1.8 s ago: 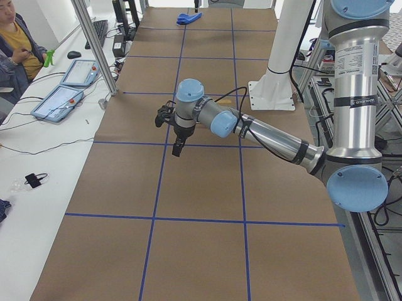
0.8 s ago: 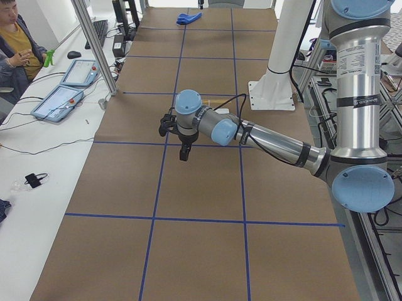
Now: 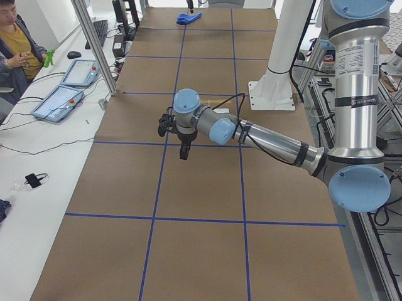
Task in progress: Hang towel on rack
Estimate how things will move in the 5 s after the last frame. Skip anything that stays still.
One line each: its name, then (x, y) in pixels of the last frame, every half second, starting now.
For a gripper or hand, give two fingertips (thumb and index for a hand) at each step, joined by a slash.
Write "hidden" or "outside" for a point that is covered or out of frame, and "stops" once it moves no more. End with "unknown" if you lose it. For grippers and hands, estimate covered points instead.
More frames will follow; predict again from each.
blue towel: (188, 18) (188, 18) (188, 18) (188, 18) (186, 18) (182, 19) (178, 19) (178, 24) (180, 29) (181, 34) (179, 35)
hand on the left: (23, 55)/(30, 56) (22, 55)/(28, 55) (21, 55)/(26, 54) (22, 56)/(28, 58) (21, 56)/(28, 60) (17, 55)/(25, 58) (13, 53)/(21, 57) (15, 54)/(23, 57) (17, 54)/(25, 58) (20, 54)/(28, 59) (26, 56)/(33, 60)
hand on the right: (23, 52)/(29, 54) (24, 52)/(28, 55) (24, 52)/(28, 56) (24, 54)/(28, 57) (23, 54)/(28, 58) (22, 52)/(29, 56) (21, 50)/(29, 55) (23, 51)/(30, 56) (25, 53)/(30, 58) (28, 55)/(31, 59) (33, 55)/(35, 59)
robot's left gripper: (185, 157)/(189, 140) (185, 157)/(189, 139) (185, 158)/(189, 140) (185, 158)/(189, 140) (184, 158)/(189, 140) (184, 156)/(188, 139) (173, 141)/(175, 124) (164, 115)/(163, 98) (174, 93)/(167, 79) (182, 78)/(169, 68) (188, 66)/(173, 58)
robot's right gripper: (193, 14)/(190, 10) (184, 18)/(182, 12) (183, 24)/(182, 18) (184, 25)/(182, 20) (183, 25)/(182, 21) (177, 21)/(177, 21) (172, 7)/(172, 7) (178, 8)/(178, 8) (179, 14)/(179, 14) (171, 20)/(172, 20) (169, 26)/(169, 26)

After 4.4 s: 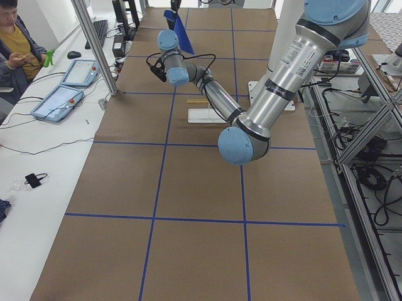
blue towel: (181, 34) (179, 35) (178, 36) (176, 38) (176, 37) (176, 36) (176, 36) (176, 36) (177, 59) (179, 74) (180, 78)
hand on the left: (19, 54)/(27, 59) (26, 56)/(33, 60) (32, 58)/(38, 61) (39, 60)/(44, 62) (39, 63)/(43, 65) (39, 64)/(43, 65) (39, 64)/(43, 66) (39, 64)/(43, 66) (38, 67)/(41, 69) stops
hand on the right: (28, 55)/(30, 59) (33, 55)/(35, 59) (37, 55)/(40, 59) (42, 55)/(44, 60) stops
robot's left gripper: (181, 80)/(168, 69) (187, 67)/(173, 59) (191, 63)/(177, 55) (190, 62)/(176, 54) (190, 60)/(176, 51) (190, 59)/(176, 50) (190, 58)/(177, 50) (184, 55)/(183, 54) (180, 55)/(180, 55) (177, 56)/(177, 56) (179, 68)/(179, 68)
robot's right gripper: (172, 20)/(173, 20) (169, 25)/(169, 25) (170, 27)/(170, 27) (171, 26)/(171, 26) (172, 25)/(172, 25) (172, 24)/(172, 24) (172, 23)/(173, 23) (172, 23)/(172, 23) (176, 25)/(177, 24) (187, 23)/(191, 21) (188, 23)/(192, 21)

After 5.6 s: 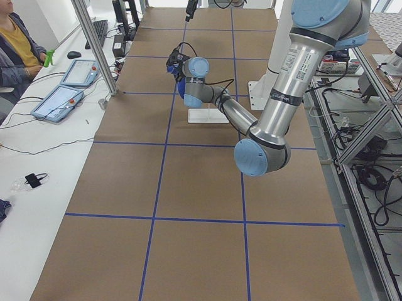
blue towel: (181, 83) (191, 82) (200, 81) (208, 81) (206, 86) (204, 91) (202, 96) (200, 99) (197, 103) stops
robot's left gripper: (178, 70)/(178, 70) (178, 58)/(178, 57) (195, 52)/(195, 51) (207, 58)/(207, 58) (205, 71)/(205, 70) (198, 80)/(197, 79) (190, 93)/(190, 93) (187, 104)/(187, 104) (186, 115)/(186, 114) (188, 123)/(183, 110) (173, 126)/(170, 110)

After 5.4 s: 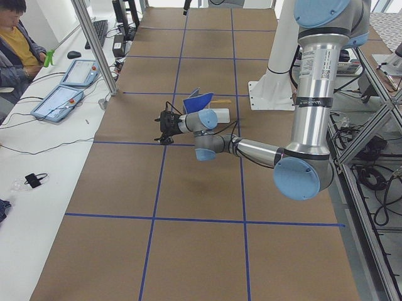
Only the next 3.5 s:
robot's left gripper: (155, 138)/(156, 121) (130, 158)/(137, 144) (127, 173)/(136, 157) (144, 179)/(152, 160) (157, 185)/(163, 165) (156, 182)/(163, 163) stops
robot's right gripper: (184, 16)/(187, 10) (186, 13)/(188, 7) (182, 9)/(183, 4) (185, 8)/(186, 3) (185, 5)/(185, 1) stops

